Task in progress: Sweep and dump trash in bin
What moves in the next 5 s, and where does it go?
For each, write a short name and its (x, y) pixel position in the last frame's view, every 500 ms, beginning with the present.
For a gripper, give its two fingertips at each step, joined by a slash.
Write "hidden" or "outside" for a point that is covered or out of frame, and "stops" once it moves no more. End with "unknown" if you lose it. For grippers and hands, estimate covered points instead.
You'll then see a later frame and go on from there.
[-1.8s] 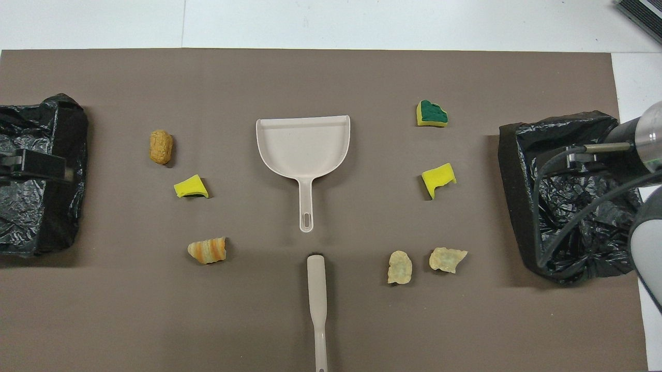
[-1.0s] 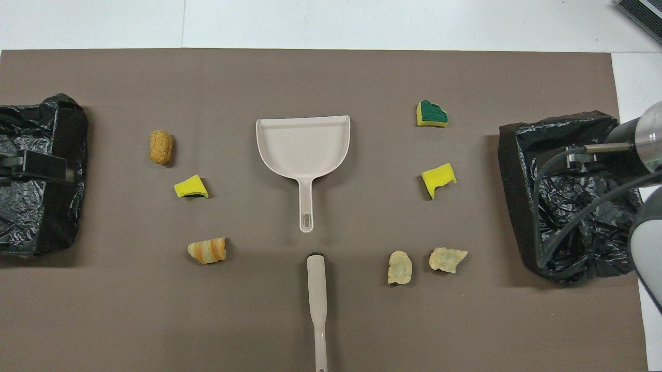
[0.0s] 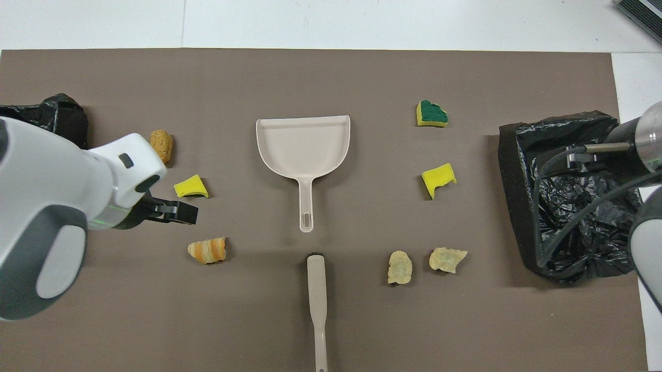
beige dustpan: (304, 155) (304, 155) (304, 155) (304, 155) (304, 155) (304, 155) (304, 154) (307, 145) (318, 150) (328, 170) (332, 190)
beige hand brush: (318, 310) (318, 310) (318, 310) (318, 310) (318, 310) (318, 310) (315, 311) (302, 318) (263, 287) (201, 226) (144, 178)
robot's left gripper: (189, 217)/(141, 213) (250, 271)/(206, 265) (312, 314)/(271, 312) (333, 335)/(296, 334) (325, 340)/(312, 340) (323, 341)/(306, 342) (322, 342)/(307, 343) (313, 341)/(302, 342) (279, 314)/(268, 317) (210, 249)/(198, 252) (130, 195)/(118, 193)
robot's right gripper: (604, 171)/(543, 171) (584, 164)/(523, 166) (447, 163)/(397, 164) (386, 164)/(341, 167) (341, 167)/(300, 170) (325, 193)/(288, 197) (312, 201)/(296, 203) (313, 196)/(301, 197) (354, 194)/(341, 200) (378, 193)/(370, 204) (386, 196)/(383, 209)

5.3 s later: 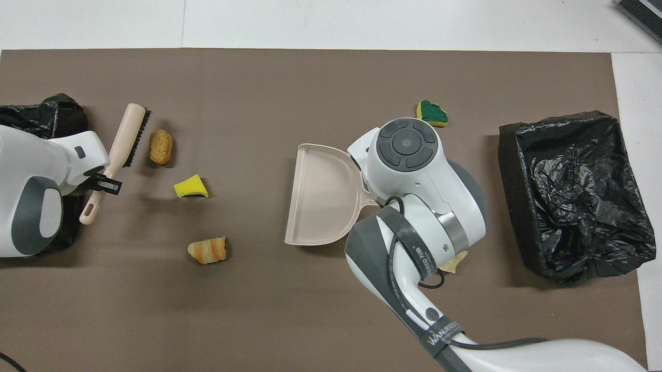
beige dustpan: (332, 198) (332, 203) (332, 202) (332, 201) (332, 203) (331, 204) (330, 204) (329, 204) (330, 203) (332, 200) (347, 185)
beige hand brush: (118, 159) (146, 182) (193, 204) (196, 217) (166, 246) (170, 269) (204, 265) (252, 250) (289, 236) (302, 232) (260, 231)
brown nugget: (160, 147) (183, 165) (229, 200) (246, 213) (251, 216) (251, 216) (257, 216) (284, 213) (319, 204) (341, 196) (364, 180)
yellow sponge piece: (191, 187) (196, 195) (210, 222) (212, 232) (197, 227) (198, 227) (217, 223) (260, 211) (298, 196) (318, 181) (339, 163)
striped croissant piece: (208, 250) (208, 250) (208, 252) (208, 256) (208, 256) (209, 256) (229, 253) (271, 243) (306, 230) (328, 220) (352, 205)
robot's left gripper: (112, 185)/(101, 182) (133, 206)/(124, 200) (187, 229)/(178, 223) (188, 241)/(177, 238) (175, 271)/(163, 274) (176, 291)/(165, 296) (223, 286)/(212, 291) (270, 269)/(261, 273) (318, 258)/(307, 262) (327, 253)/(316, 256) (268, 250)/(257, 254)
robot's right gripper: (389, 195)/(387, 209) (387, 197)/(386, 210) (387, 196)/(387, 209) (387, 194)/(387, 207) (386, 194)/(387, 207) (383, 191)/(384, 204) (382, 192)/(383, 205) (381, 191)/(382, 204) (381, 190)/(382, 203) (383, 188)/(384, 202) (402, 175)/(403, 188)

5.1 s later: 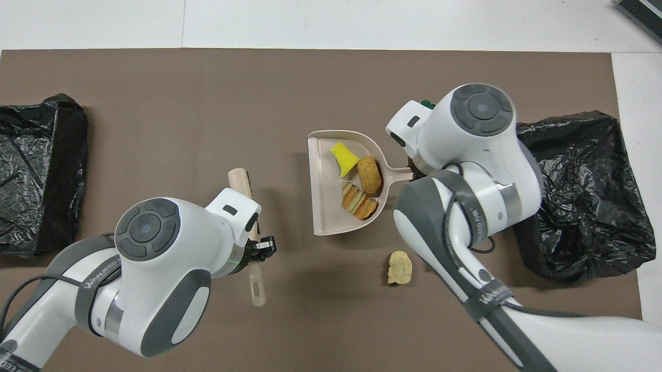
beige dustpan: (352, 181) (433, 169) (545, 174) (606, 179) (623, 179) (633, 172) (646, 170) (650, 175) (624, 172) (547, 154) (444, 133)
beige hand brush: (247, 231) (268, 276) (292, 306) stops
brown nugget: (369, 176) (451, 165) (565, 169) (627, 174) (608, 180) (566, 186) (548, 188) (548, 188) (548, 188) hidden hidden
yellow sponge piece: (344, 159) (422, 146) (535, 151) (594, 157) (590, 154) (595, 150) (605, 150) (597, 161) hidden hidden hidden
striped croissant piece: (358, 202) (440, 193) (550, 199) (609, 202) (587, 206) (557, 215) (545, 218) (545, 218) (545, 218) hidden hidden
robot's left gripper: (261, 255)/(249, 258) (278, 300)/(266, 302) (302, 330)/(291, 332) (307, 340)/(296, 342) (307, 326)/(276, 335) (250, 259)/(208, 268) (157, 217)/(113, 217) (82, 197)/(32, 194) (78, 183)/(25, 179) stops
robot's right gripper: (413, 168)/(414, 182) (505, 156)/(508, 171) (625, 162)/(628, 178) outside outside outside outside outside outside (614, 182)/(603, 197) (459, 178)/(442, 185)

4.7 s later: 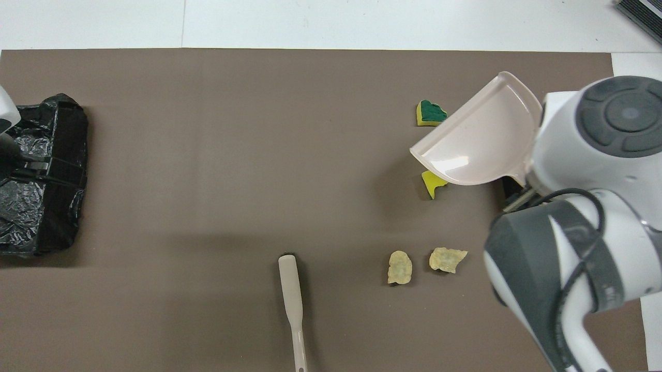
beige dustpan: (494, 142) (394, 124) (312, 135) (284, 149) (287, 151) stops
robot's left gripper: (80, 182)/(27, 177) (82, 184)/(30, 179) (95, 190)/(44, 185) (106, 198)/(56, 192) (105, 198)/(55, 192) (115, 189)/(66, 183) (151, 184)/(105, 177) (221, 192)/(178, 187) (269, 195)/(228, 194) (303, 202)/(266, 201) (299, 203)/(276, 203)
robot's right gripper: (540, 185)/(525, 196) (399, 172)/(383, 176) (303, 182)/(289, 182) (286, 197)/(273, 197) (293, 193)/(280, 193) (308, 186)/(272, 186) (377, 126)/(333, 120) (489, 107)/(437, 98) (592, 137)/(527, 127) (598, 170)/(533, 163) (606, 167)/(543, 161)

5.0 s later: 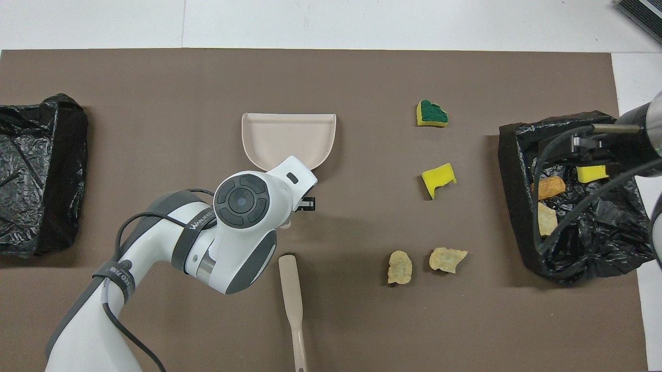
beige dustpan: (289, 152) (270, 136) (252, 121) (229, 125) (198, 151) (188, 186) (204, 203) (210, 207) (216, 206) (247, 208) (267, 214)
beige hand brush: (294, 310) (294, 310) (294, 310) (294, 310) (294, 310) (294, 310) (296, 310) (306, 309) (310, 303) (369, 274) (422, 267)
robot's left gripper: (299, 203)/(277, 203) (289, 199)/(276, 199) (241, 174)/(228, 172) (198, 171)/(186, 165) (138, 185)/(130, 175) (111, 200)/(111, 187) (130, 209)/(131, 196) (136, 210)/(138, 197) (141, 211)/(142, 198) (180, 213)/(180, 200) (199, 225)/(198, 212)
robot's right gripper: (606, 167)/(543, 162) (602, 169)/(539, 165) (582, 189)/(519, 188) (479, 261)/(421, 269) (343, 310)/(294, 313) (313, 334)/(271, 335) (322, 347)/(285, 348) (312, 346)/(301, 347) (312, 335)/(300, 335) (359, 293)/(348, 292) (446, 300)/(433, 298)

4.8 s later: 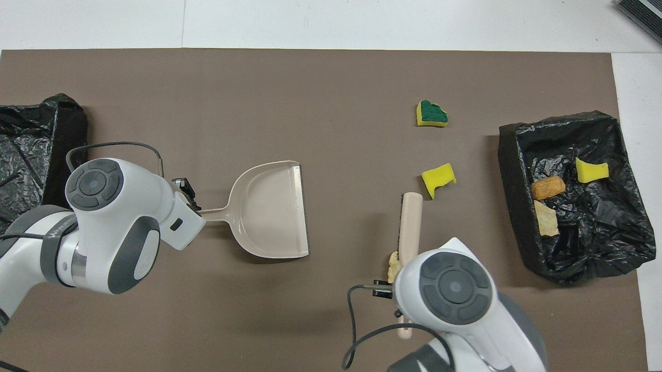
beige dustpan: (264, 211) (272, 220) (280, 230) (281, 240) (283, 246) (286, 245) (279, 233) (271, 218) (268, 207) stops
beige hand brush: (409, 260) (445, 279) (481, 297) (421, 289) (357, 289) (314, 292) (331, 274) (385, 222) (437, 164) (473, 122) (457, 128)
pale oval dumpling: (399, 268) (399, 268) (399, 268) (376, 268) (330, 273) (293, 273) (276, 262) (270, 247) (271, 236) (274, 232) (275, 233)
pale pointed dumpling: hidden hidden (447, 259) (402, 254) (342, 251) (297, 249) (277, 239) (271, 224) (269, 213) stops
green and yellow sponge piece: (431, 114) (431, 114) (431, 114) (431, 114) (431, 114) (431, 114) (431, 114) (431, 114) (431, 114) (431, 114) (418, 118)
robot's left gripper: (197, 222)/(196, 210) (210, 234)/(210, 221) (213, 240)/(213, 227) (214, 251)/(213, 238) (215, 259)/(214, 246) (222, 260)/(221, 247) (211, 244)/(210, 231) (198, 233)/(197, 219) (200, 228)/(197, 216) (204, 231)/(200, 218) (207, 233)/(203, 221)
robot's right gripper: (413, 295)/(401, 293) (495, 317)/(482, 315) (487, 333)/(475, 331) (417, 325)/(406, 321) (351, 315)/(340, 312) (303, 331)/(292, 329) (338, 306)/(327, 307) (401, 248)/(391, 250) (460, 182)/(450, 186) (494, 133)/(485, 140) (481, 142)/(472, 147)

